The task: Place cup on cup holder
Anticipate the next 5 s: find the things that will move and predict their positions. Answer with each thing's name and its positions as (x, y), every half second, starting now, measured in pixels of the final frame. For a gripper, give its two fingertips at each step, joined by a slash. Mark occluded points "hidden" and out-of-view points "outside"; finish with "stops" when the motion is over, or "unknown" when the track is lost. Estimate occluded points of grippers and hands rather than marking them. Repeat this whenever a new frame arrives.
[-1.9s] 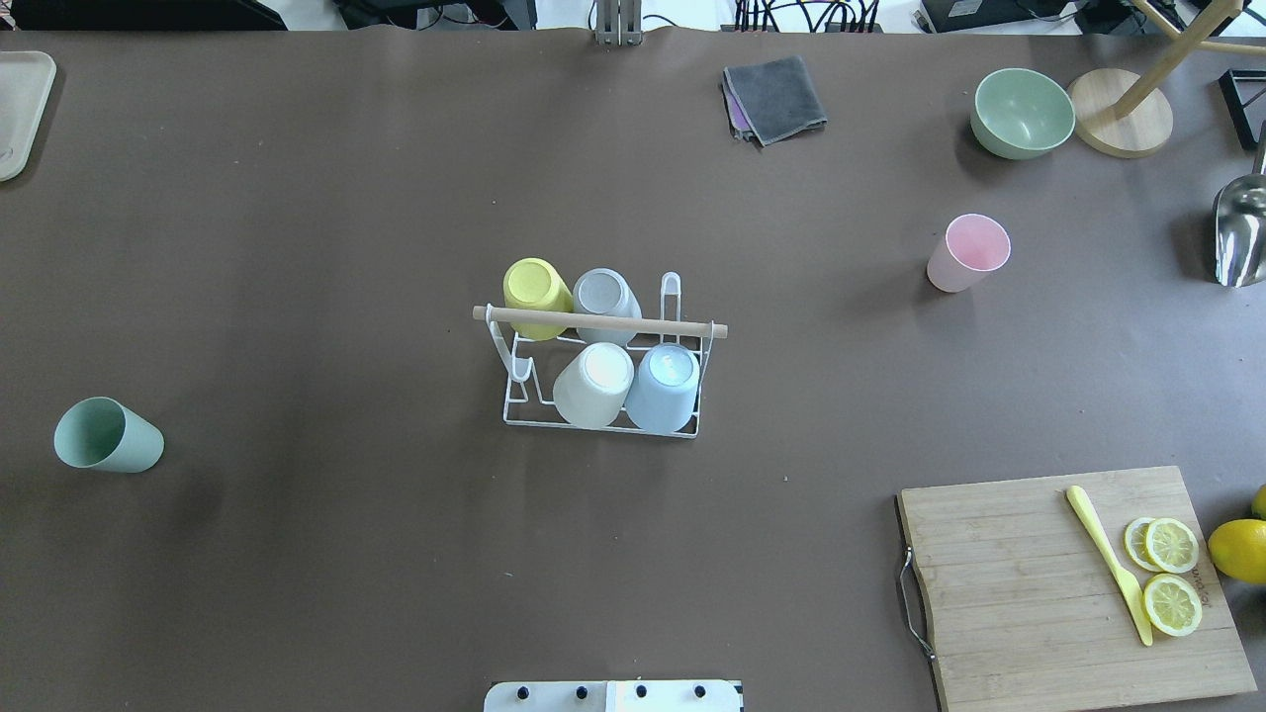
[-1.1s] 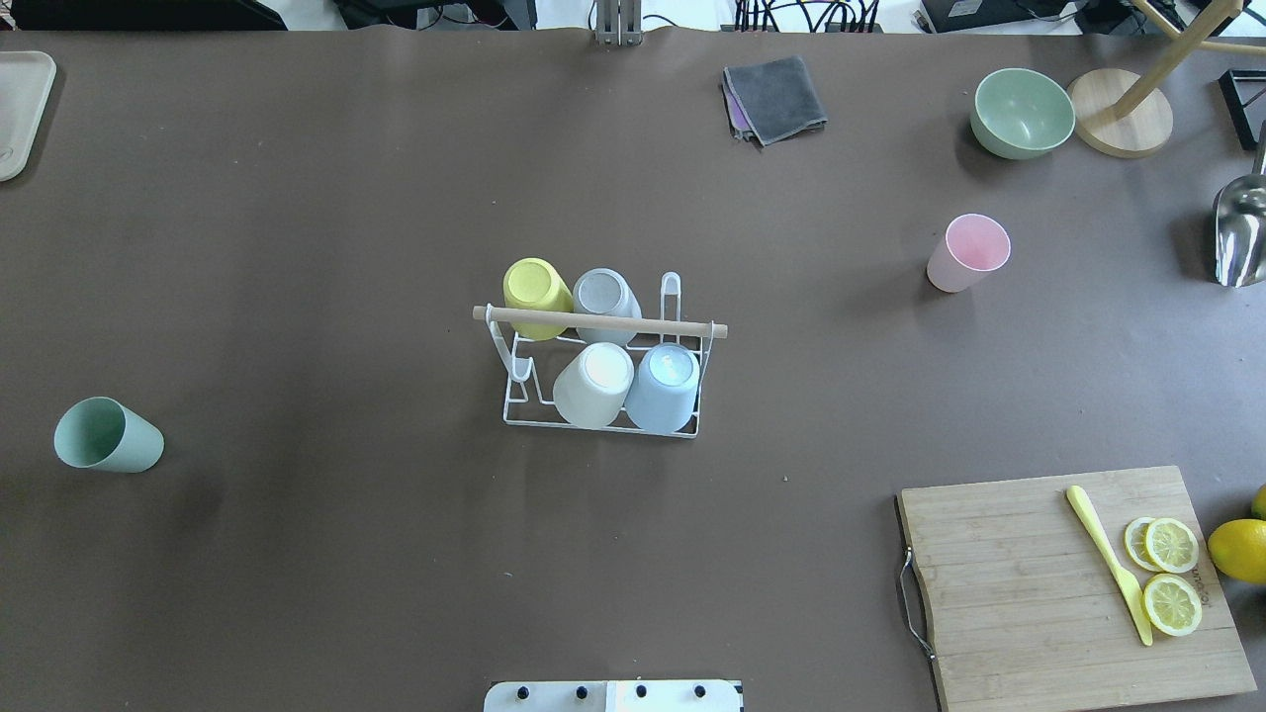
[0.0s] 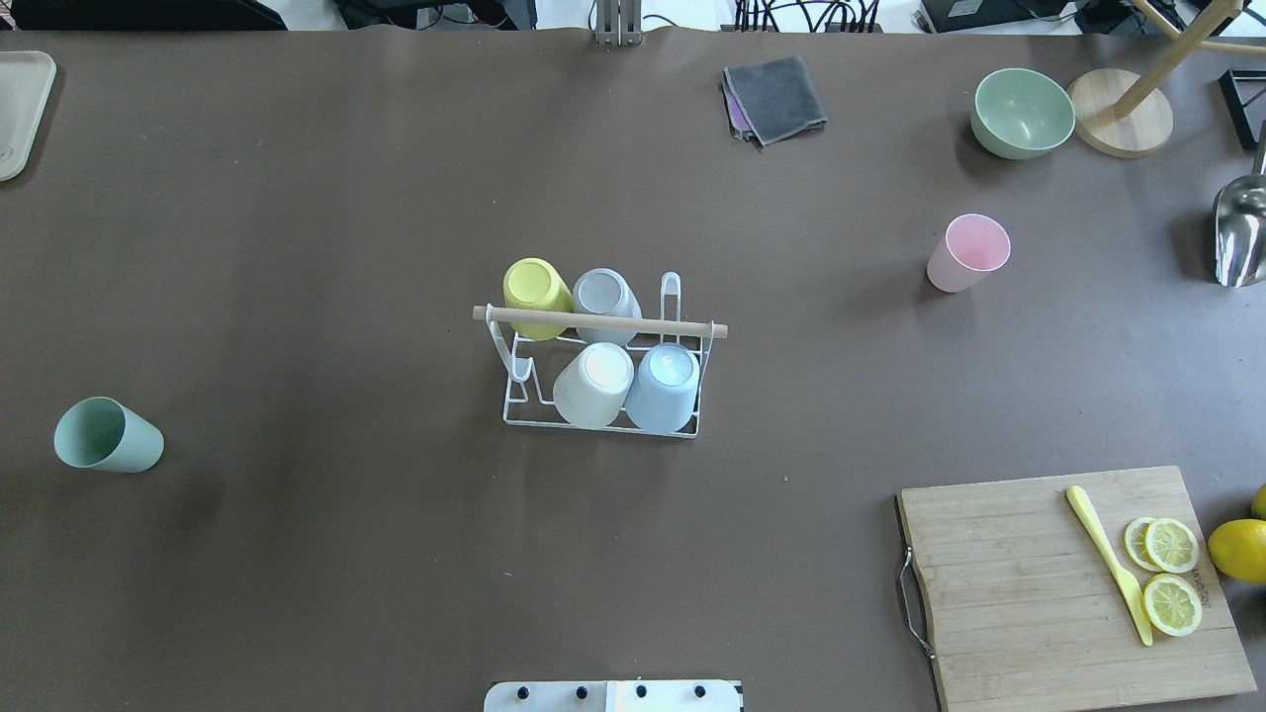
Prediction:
robot's left gripper: outside outside outside outside outside outside outside outside outside/(20, 271) outside/(57, 296) (44, 311)/(115, 329)
robot's right gripper: outside outside outside outside outside (1244, 202)/outside (1113, 191)/(1196, 190) (1031, 166)/(1107, 164) (980, 173)/(1050, 171) (946, 204)/(1011, 198) (947, 218)/(1011, 210)

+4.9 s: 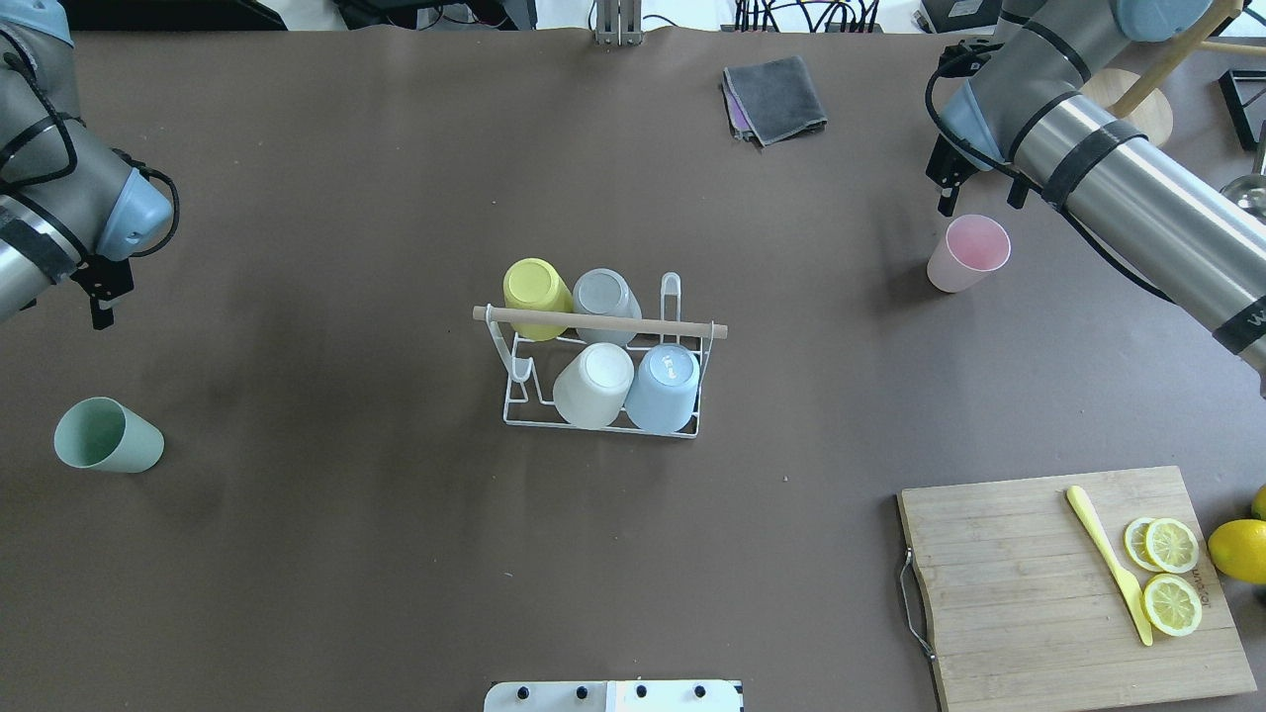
robot's left gripper: (28, 305)/(100, 324) (77, 318)/(149, 333) (104, 355)/(176, 369) (106, 379)/(179, 396) (89, 394)/(161, 416) (79, 399)/(151, 424) (77, 400)/(147, 427) (77, 399)/(147, 427) (80, 400)/(150, 428) (82, 404)/(149, 432) (87, 410)/(154, 435)
robot's right gripper: (945, 216)/(1009, 209) (941, 210)/(1005, 201) (936, 214)/(999, 205) (930, 230)/(991, 219) (925, 237)/(985, 226) (911, 247)/(971, 237) (900, 259)/(960, 248) (906, 260)/(965, 247) (913, 263)/(972, 248) (919, 268)/(978, 254) (915, 274)/(975, 258)

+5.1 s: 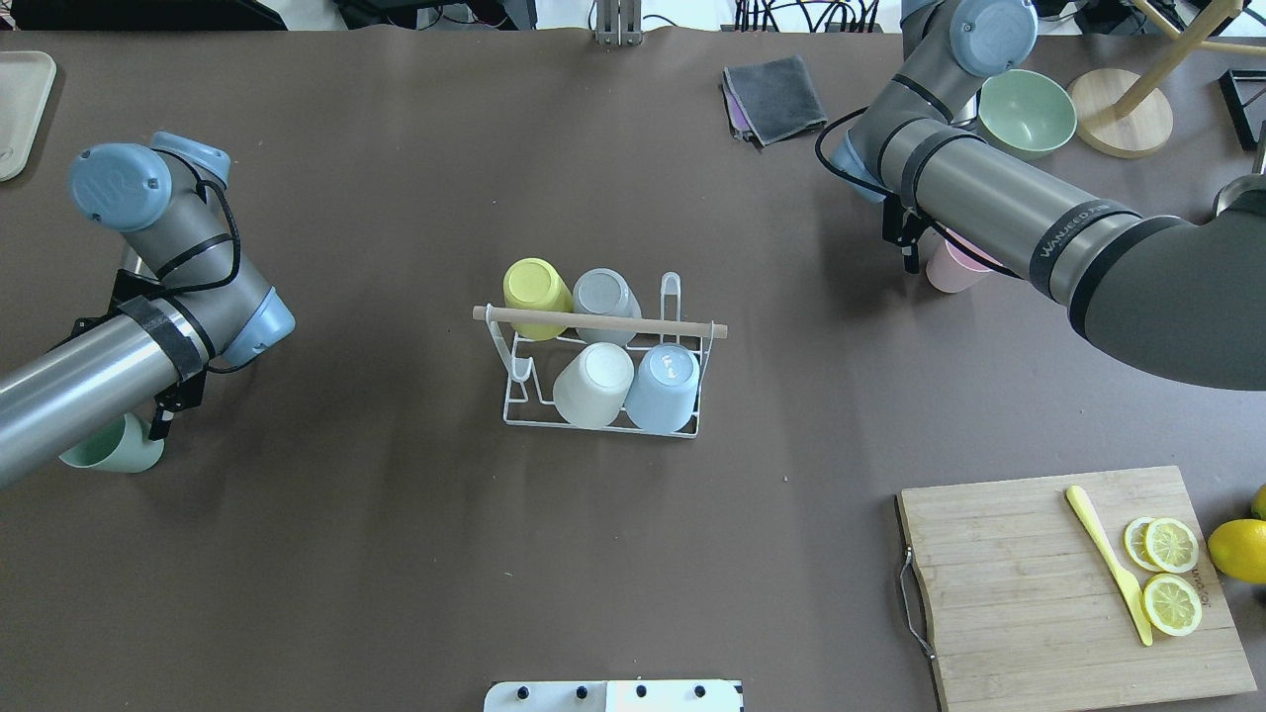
mint green cup: (109, 435) (109, 435) (109, 435) (109, 435) (107, 436) (109, 428) (123, 398) (159, 330) (212, 257) (255, 202) (293, 152)
pink cup: (969, 253) (969, 253) (969, 253) (968, 255) (963, 256) (966, 238) (975, 199) (979, 119) (947, 52) (910, 66) (874, 113)
robot's left gripper: (86, 412)/(153, 437) (81, 416)/(148, 441) (79, 419)/(146, 444) (76, 424)/(141, 448) (79, 427)/(139, 449) (83, 429)/(134, 448) (93, 396)/(143, 415) (143, 320)/(184, 342) (202, 240)/(236, 267) (256, 175)/(292, 205) (273, 138)/(316, 168)
robot's right gripper: (914, 275)/(975, 259) (917, 278)/(979, 261) (918, 285)/(979, 267) (917, 285)/(978, 267) (925, 287)/(971, 274) (924, 271)/(972, 259) (931, 241)/(980, 230) (941, 149)/(991, 140) (907, 70)/(959, 65) (831, 69)/(883, 60) (823, 128)/(871, 113)

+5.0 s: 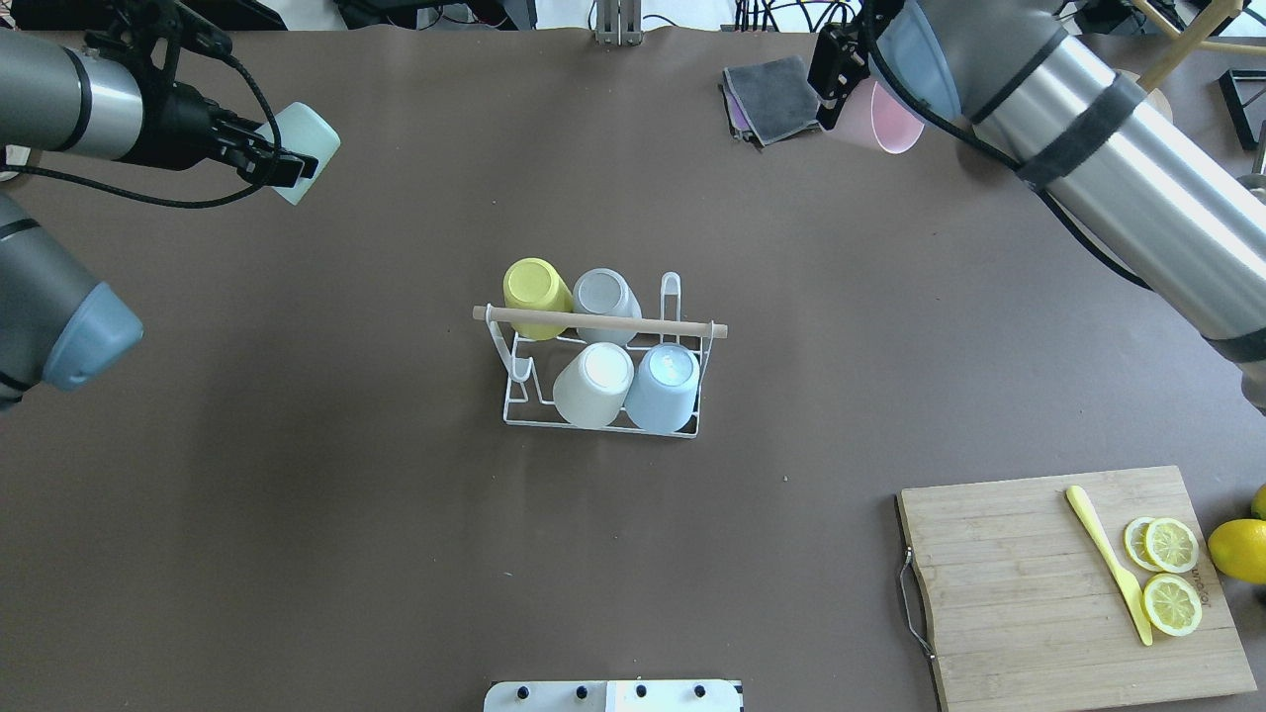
mint green cup: (293, 152) (309, 149) (354, 179) (412, 234) (441, 292) (480, 332) (494, 339) (491, 321) (498, 319) (506, 323) (513, 331)
pink cup: (874, 113) (823, 173) (781, 164) (742, 192) (741, 191) (740, 178) (719, 171) (700, 194) (686, 201) (672, 203) (664, 204)
robot's left gripper: (273, 137)/(316, 168) (288, 134)/(340, 163) (332, 169)/(388, 194) (384, 226)/(444, 246) (400, 293)/(462, 308) (453, 331)/(518, 348) (465, 327)/(530, 346) (460, 305)/(524, 323) (473, 306)/(536, 324) (479, 312)/(542, 330) (486, 321)/(547, 340)
robot's right gripper: (823, 127)/(871, 113) (775, 181)/(819, 160) (734, 166)/(772, 136) (700, 196)/(731, 159) (710, 194)/(735, 155) (717, 177)/(736, 139) (689, 164)/(709, 128) (669, 189)/(688, 153) (659, 212)/(677, 175) (638, 205)/(658, 170) (632, 201)/(653, 167)

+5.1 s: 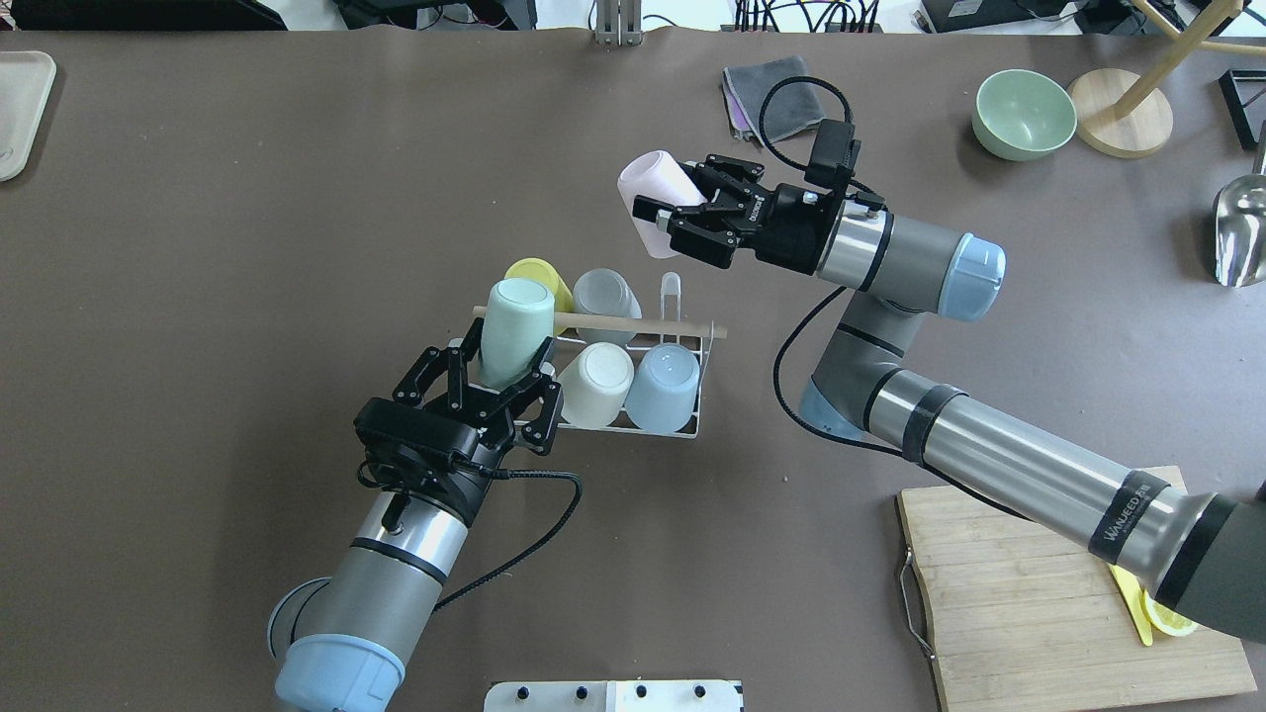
mint green cup: (514, 334) (526, 368) stops
pink cup: (663, 204) (654, 218) (654, 238) (662, 250) (665, 252) (665, 252) (667, 253) (665, 254) (660, 257) stops
robot's left gripper: (487, 323)/(548, 341) (473, 326)/(558, 351) (471, 310)/(559, 335) (443, 208)/(535, 246) (398, 151)/(484, 186) (302, 165)/(383, 187) (184, 191)/(267, 193) (2, 201)/(86, 190) outside outside outside
robot's right gripper: (631, 201)/(652, 167) (621, 213)/(640, 179) (624, 241)/(641, 205) (631, 249)/(647, 212) (633, 250)/(650, 214) (634, 249)/(650, 213) (635, 250)/(652, 214) (634, 251)/(651, 216) (630, 257)/(647, 221) stops

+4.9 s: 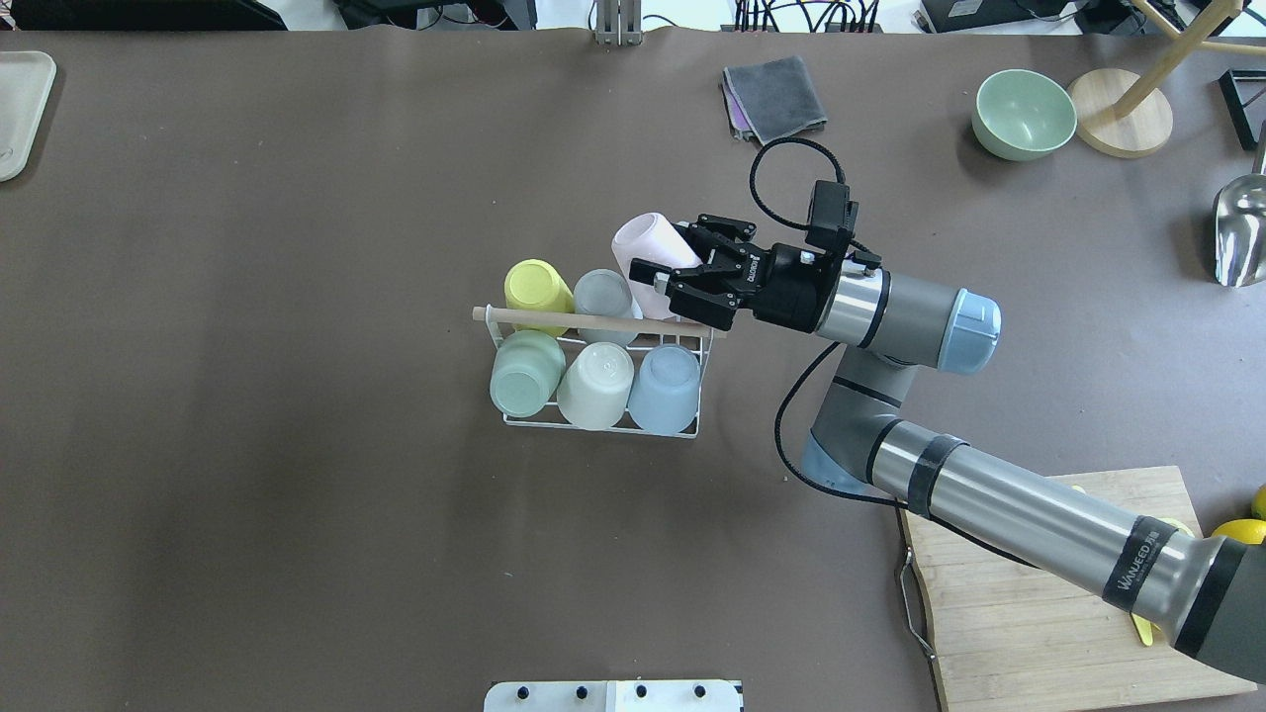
pink cup: (657, 265) (662, 269) (663, 278) (665, 286) (669, 294) stops
robot's right gripper: (628, 264)/(645, 228) (634, 266)/(650, 230) (635, 264)/(651, 229) (639, 263)/(662, 215) (650, 234)/(673, 186) (690, 70)/(730, 33) (727, 29)/(781, 4) (819, 98)/(883, 79) (976, 156)/(1057, 144) (1199, 213)/outside outside

